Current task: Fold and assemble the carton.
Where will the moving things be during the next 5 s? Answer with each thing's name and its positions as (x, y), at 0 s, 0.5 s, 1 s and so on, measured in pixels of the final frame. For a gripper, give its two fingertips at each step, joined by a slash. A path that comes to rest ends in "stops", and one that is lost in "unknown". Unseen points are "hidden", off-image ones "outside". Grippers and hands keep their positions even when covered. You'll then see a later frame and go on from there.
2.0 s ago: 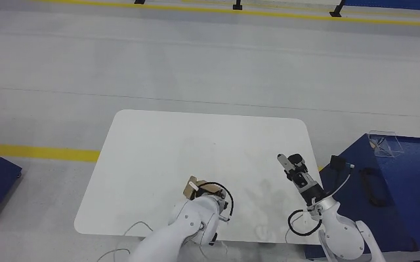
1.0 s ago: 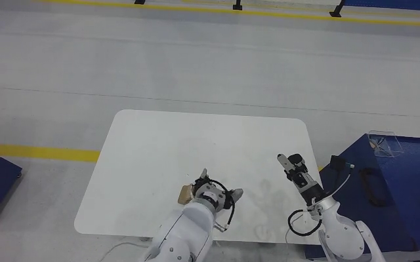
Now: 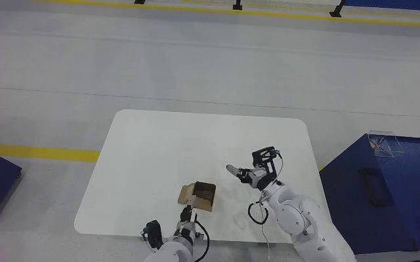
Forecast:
robot's left gripper: (197, 232)/(193, 194) (196, 237)/(198, 198) (196, 232)/(198, 194) (200, 231)/(199, 193) (217, 220)/(202, 183) (204, 207)/(190, 180) (196, 206)/(186, 182) (186, 207)/(176, 183) (184, 202)/(171, 179) (175, 192)/(158, 173) (182, 185)/(166, 171)
robot's right gripper: (226, 167)/(255, 157) (205, 179)/(234, 164) (202, 186)/(230, 170) (204, 179)/(233, 164) (215, 174)/(243, 164) (213, 178)/(241, 166) (209, 181)/(238, 167) (202, 189)/(231, 170) (201, 190)/(229, 171) (200, 191)/(228, 172) (206, 187)/(235, 169)

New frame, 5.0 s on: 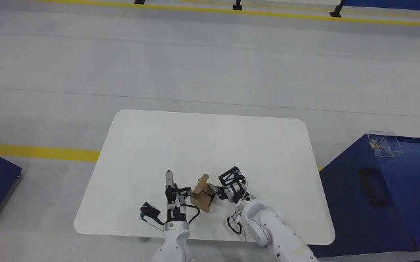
small brown cardboard carton: (203, 194) (206, 196) (200, 192) (197, 190) (196, 190) (196, 189) (197, 189) (198, 189) stops
robot's left gripper: (183, 185)/(168, 171) (196, 189)/(185, 173) (191, 191)/(176, 177) (195, 196)/(186, 184) (180, 187)/(171, 164) (179, 190)/(180, 166) (173, 195)/(185, 176) (183, 191)/(189, 181) (189, 192)/(193, 186) (191, 196)/(196, 189) (191, 197)/(197, 189)
robot's right gripper: (207, 186)/(236, 168) (227, 191)/(256, 175) (210, 190)/(237, 172) (204, 177)/(232, 163) (210, 170)/(241, 158) (210, 170)/(241, 157) (202, 173)/(233, 159) (207, 167)/(239, 156) (207, 171)/(238, 158) (207, 173)/(238, 158) (204, 178)/(234, 162)

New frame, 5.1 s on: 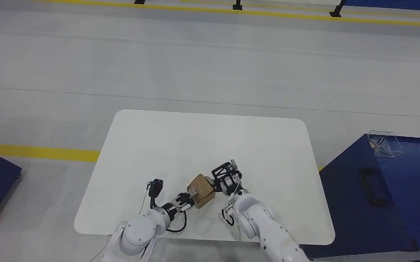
robot's left gripper: (191, 197)/(197, 189) (191, 196)/(197, 189) (190, 194)/(196, 186) (190, 193)/(195, 186) (190, 193)/(195, 186) (189, 194)/(195, 187) (188, 193)/(194, 185) (177, 187)/(191, 171) (173, 183)/(197, 204) (182, 186)/(207, 209) (191, 186)/(206, 199)
robot's right gripper: (204, 179)/(234, 162) (205, 177)/(234, 161) (210, 172)/(240, 158) (206, 174)/(235, 159) (204, 178)/(232, 161) (205, 176)/(234, 160) (205, 180)/(233, 162) (213, 168)/(243, 156) (199, 178)/(225, 161) (198, 173)/(224, 157) (211, 166)/(238, 154)

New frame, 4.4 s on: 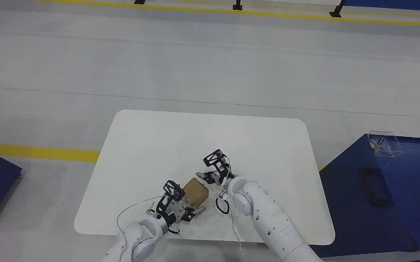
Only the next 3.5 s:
small brown cardboard carton: (195, 193) (201, 194) (207, 194) (206, 193) stops
robot's left gripper: (181, 187)/(206, 210) (188, 185)/(207, 202) (196, 187)/(209, 190) (185, 190)/(198, 174) (195, 180)/(218, 193) (208, 190)/(208, 190) (208, 185)/(208, 186) (179, 166)/(180, 166)
robot's right gripper: (195, 175)/(221, 158) (208, 167)/(235, 154) (227, 155)/(256, 149) (226, 160)/(255, 153) (222, 164)/(250, 156) stops

